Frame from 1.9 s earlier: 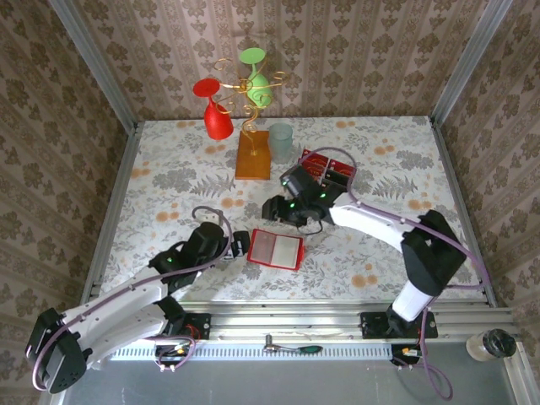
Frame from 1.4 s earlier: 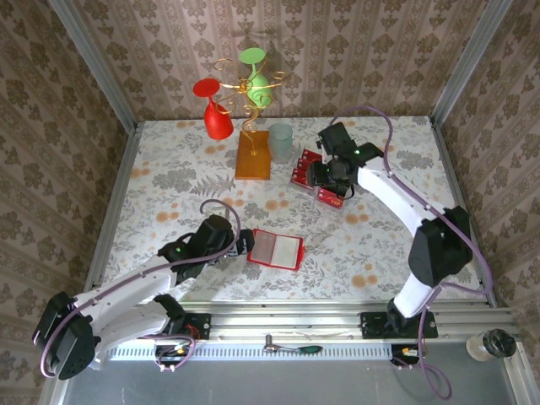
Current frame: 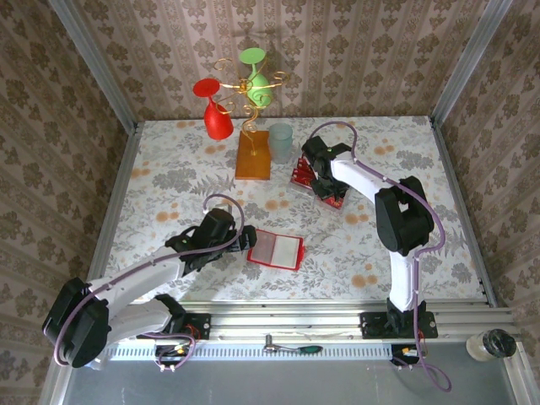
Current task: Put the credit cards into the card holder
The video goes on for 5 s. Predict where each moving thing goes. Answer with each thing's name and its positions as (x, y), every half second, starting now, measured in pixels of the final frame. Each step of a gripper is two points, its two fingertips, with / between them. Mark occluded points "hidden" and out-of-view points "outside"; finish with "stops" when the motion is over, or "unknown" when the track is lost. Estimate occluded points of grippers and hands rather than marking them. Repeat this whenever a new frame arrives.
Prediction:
red VIP credit card: (331, 198) (327, 197) (323, 195) (298, 209) (283, 245) (276, 244) (270, 247) (268, 248) (269, 248) (269, 249) (275, 248)
robot's left gripper: (222, 236)/(250, 233) (223, 236)/(251, 232) (223, 236)/(251, 232) (222, 236)/(250, 233) (220, 240)/(248, 237) (220, 241)/(248, 239) (219, 242)/(247, 240) (221, 246)/(249, 245) (222, 249)/(251, 251) stops
robot's right gripper: (329, 193)/(333, 191) (328, 195)/(330, 194) (319, 190)/(319, 189) (298, 204)/(298, 204) (287, 239)/(287, 239) (280, 239)/(280, 239) (272, 241)/(273, 241) (272, 242)/(273, 242) (273, 242)/(273, 242) (274, 243)/(274, 243) (278, 241)/(279, 241)

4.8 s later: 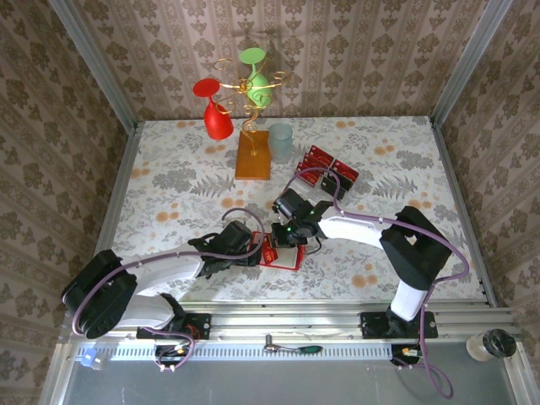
red VIP credit card: (269, 249) (283, 245) (284, 243) (281, 241) (282, 242) stops
robot's right gripper: (274, 243)/(275, 243) (285, 239)/(286, 240) (289, 237)/(289, 237) (284, 239)/(284, 239) stops

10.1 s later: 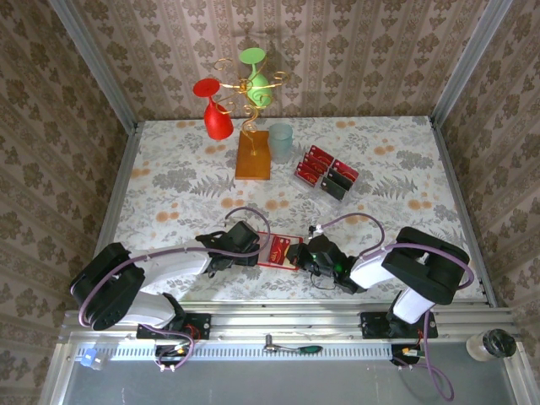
red VIP credit card: (283, 251) (282, 251) (280, 251) (272, 250) (269, 249) (267, 248) (260, 246) stops
robot's left gripper: (221, 246)/(250, 250) (221, 246)/(250, 250) (221, 246)/(250, 250) (220, 245)/(249, 250) (218, 247)/(247, 250) (215, 250)/(244, 253) (214, 249)/(243, 252) (210, 246)/(239, 246) (209, 250)/(238, 251) stops
robot's right gripper: (287, 251)/(287, 251) (285, 250)/(286, 251) (283, 251)/(284, 251) (273, 247)/(278, 249) (276, 247)/(278, 247) (273, 248)/(275, 248) (264, 246)/(265, 246) (267, 242)/(269, 242) (268, 246)/(269, 246) (264, 245)/(265, 245) (261, 244)/(262, 244)

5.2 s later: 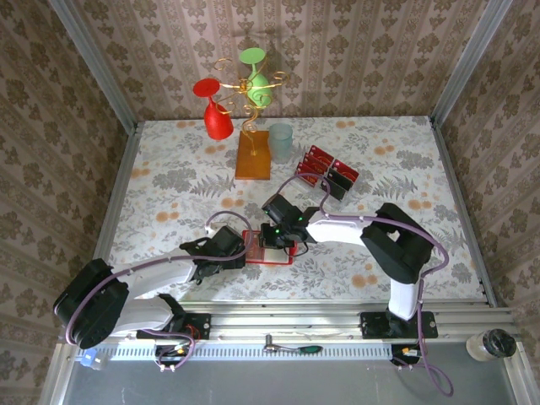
robot's left gripper: (207, 253)/(237, 253) (207, 253)/(237, 253) (201, 252)/(231, 249) (202, 246)/(232, 242) (222, 236)/(253, 235) (229, 240)/(259, 239) (230, 243)/(259, 243) (231, 243)/(261, 244) (235, 244)/(264, 244) (237, 246)/(266, 247) (234, 248)/(262, 250)
robot's right gripper: (262, 243)/(263, 243) (264, 246)/(265, 247) (260, 245)/(260, 245) (267, 235)/(272, 235) (279, 235)/(284, 236) (280, 238)/(283, 238) (277, 232)/(279, 232) (275, 235)/(277, 235) (272, 236)/(274, 236) stops

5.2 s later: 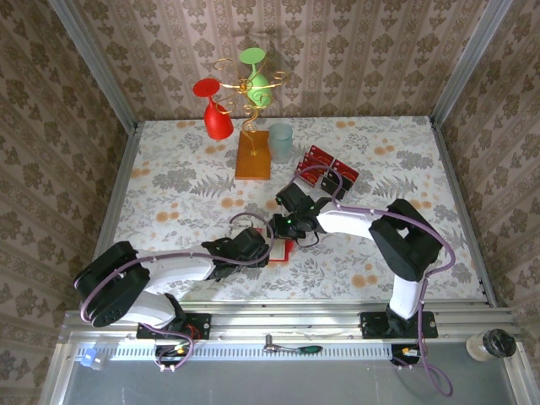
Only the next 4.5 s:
robot's left gripper: (234, 248)/(262, 250) (234, 249)/(262, 250) (234, 249)/(261, 250) (234, 249)/(261, 250) (234, 249)/(261, 250) (234, 249)/(261, 250) (234, 249)/(261, 250) (234, 249)/(261, 250) (232, 249)/(260, 250) (220, 241)/(248, 238)
robot's right gripper: (270, 234)/(277, 234) (271, 234)/(280, 235) (268, 234)/(279, 236) (266, 234)/(275, 236) (274, 233)/(280, 234) (273, 233)/(283, 235) (271, 233)/(280, 235) (270, 232)/(279, 235) (270, 233)/(279, 235) (259, 231)/(271, 234)

